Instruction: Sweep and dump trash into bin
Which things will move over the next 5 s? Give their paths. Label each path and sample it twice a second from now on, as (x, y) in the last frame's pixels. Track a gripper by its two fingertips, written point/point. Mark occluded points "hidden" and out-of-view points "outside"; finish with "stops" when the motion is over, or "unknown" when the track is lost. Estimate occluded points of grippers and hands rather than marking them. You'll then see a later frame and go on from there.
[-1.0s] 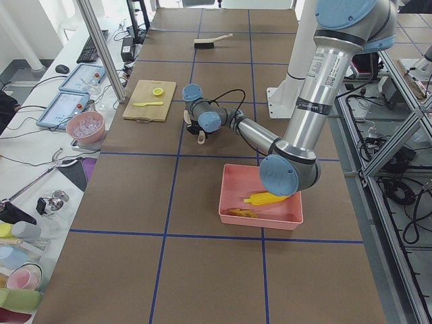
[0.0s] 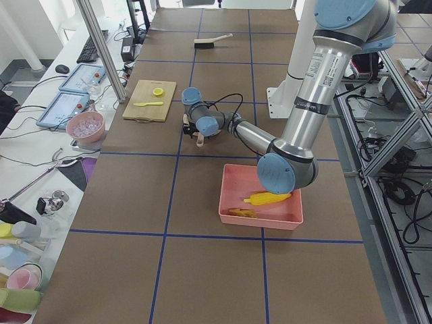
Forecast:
robot's left gripper: (194, 138)/(207, 138) (189, 132)/(206, 133) (186, 122)/(204, 122) (168, 130)/(184, 122) (163, 158)/(171, 140) (190, 206)/(189, 184) (203, 227)/(199, 204) (202, 230)/(199, 206) (200, 237)/(197, 213) (188, 232)/(187, 208) (186, 234)/(185, 210)

